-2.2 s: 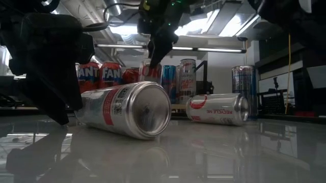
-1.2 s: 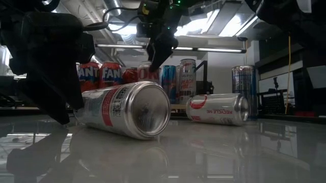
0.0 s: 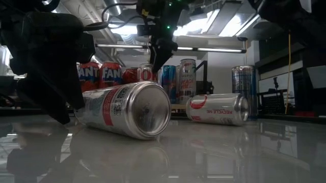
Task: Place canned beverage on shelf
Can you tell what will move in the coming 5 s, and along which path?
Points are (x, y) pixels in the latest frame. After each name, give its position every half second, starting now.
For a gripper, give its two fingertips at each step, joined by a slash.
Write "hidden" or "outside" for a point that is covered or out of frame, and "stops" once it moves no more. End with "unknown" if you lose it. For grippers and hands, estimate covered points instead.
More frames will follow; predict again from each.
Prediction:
white Celsius Peach Vibe can: (123, 109) (123, 109) (120, 109) (121, 109) (128, 109) (128, 109) (128, 109) (128, 109) (128, 109) (133, 110) (135, 110)
robot's left gripper: (68, 125)/(81, 112) (68, 125)/(81, 111) (63, 127)/(78, 110) (69, 114)/(86, 91) (76, 109)/(94, 81) (78, 109)/(96, 82) (80, 108)/(97, 82) (80, 108)/(97, 82) (79, 109)/(96, 84) (75, 112)/(91, 90) (70, 115)/(82, 94)
robot's right gripper: (154, 71)/(151, 67) (163, 66)/(156, 61) (174, 35)/(167, 33) (194, 13)/(185, 22) outside/(190, 11) outside/(181, 14) (137, 11)/(157, 33) (123, 46)/(153, 61) (121, 70)/(152, 78) (121, 101)/(153, 98) (132, 133)/(159, 121)

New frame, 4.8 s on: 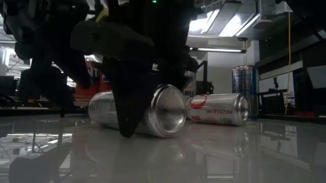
white Celsius Peach Vibe can: (137, 110) (132, 110) (154, 54) hidden hidden hidden hidden hidden hidden hidden hidden
robot's left gripper: (74, 112)/(88, 91) (69, 113)/(79, 94) (76, 47)/(64, 9) (87, 8)/outside outside outside outside outside outside outside outside
robot's right gripper: (129, 130)/(158, 119) (138, 131)/(157, 121) (175, 65)/(180, 64) outside outside outside outside outside outside outside outside

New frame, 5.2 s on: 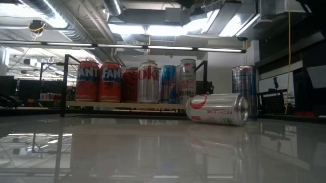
white Celsius Peach Vibe can: hidden hidden hidden (106, 57) (119, 72) (135, 76) (133, 82) stops
robot's left gripper: outside outside (114, 5)/outside (102, 43)/(104, 34) (125, 57)/(128, 50) (132, 61)/(136, 53) (132, 65)/(136, 55) (132, 66)/(136, 56) (132, 66)/(137, 53) (131, 66)/(136, 50) (145, 37)/(150, 15)
robot's right gripper: outside outside outside outside/(213, 27) (225, 12)/(207, 39) stops

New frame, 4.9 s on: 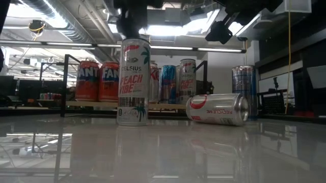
robot's left gripper: (139, 49)/(145, 29) (155, 27)/(161, 8) (150, 48)/(151, 41) (148, 62)/(148, 60) (148, 68)/(149, 68) (150, 69)/(151, 69) (151, 69)/(152, 69) (152, 69)/(153, 69) (152, 70)/(153, 70) (151, 70)/(152, 70) (155, 68)/(156, 68)
robot's right gripper: (225, 12)/(207, 39) (225, 12)/(207, 39) (223, 15)/(206, 40) (221, 17)/(205, 41) stops

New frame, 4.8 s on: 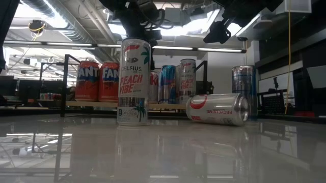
white Celsius Peach Vibe can: (133, 82) (133, 82) (133, 82) (133, 82) (133, 82) (133, 82) (133, 82) (133, 82) (133, 82) (145, 83) (149, 84)
robot's left gripper: (152, 69)/(153, 69) (155, 68)/(156, 68) (151, 70)/(152, 70) (149, 71)/(150, 71) (150, 70)/(151, 71) (155, 50)/(156, 49) (136, 20)/(136, 18) (107, 42)/(107, 40) (116, 70)/(116, 69) (131, 72)/(132, 70) (134, 72)/(135, 71)
robot's right gripper: (222, 17)/(205, 41) (222, 17)/(205, 41) (222, 17)/(205, 41) (222, 17)/(205, 41) (222, 17)/(205, 41) (222, 17)/(205, 41) (222, 17)/(205, 40) (209, 10)/(199, 37) stops

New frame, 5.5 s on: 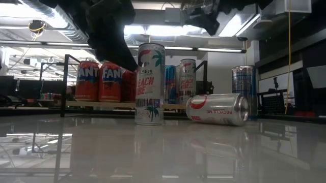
white Celsius Peach Vibe can: (150, 84) (150, 84) (150, 84) (150, 84) (150, 84) (151, 84) (152, 84) (165, 72) (173, 56) (174, 61) (174, 66)
robot's left gripper: (136, 71)/(136, 69) (134, 72)/(135, 71) (134, 72)/(135, 71) (134, 72)/(135, 71) (134, 73)/(135, 71) (134, 73)/(135, 71) (134, 73)/(135, 71) (134, 72)/(135, 71) (141, 69)/(142, 68) (153, 63)/(155, 62) (161, 76)/(164, 76)
robot's right gripper: outside/(186, 22) (167, 7)/(170, 31) (151, 33)/(157, 51) (144, 47)/(153, 61) (142, 48)/(155, 65) (142, 47)/(155, 65) (145, 52)/(153, 62) (159, 37)/(165, 48) (171, 25)/(172, 36) (173, 35)/(173, 43) (172, 44)/(172, 50)

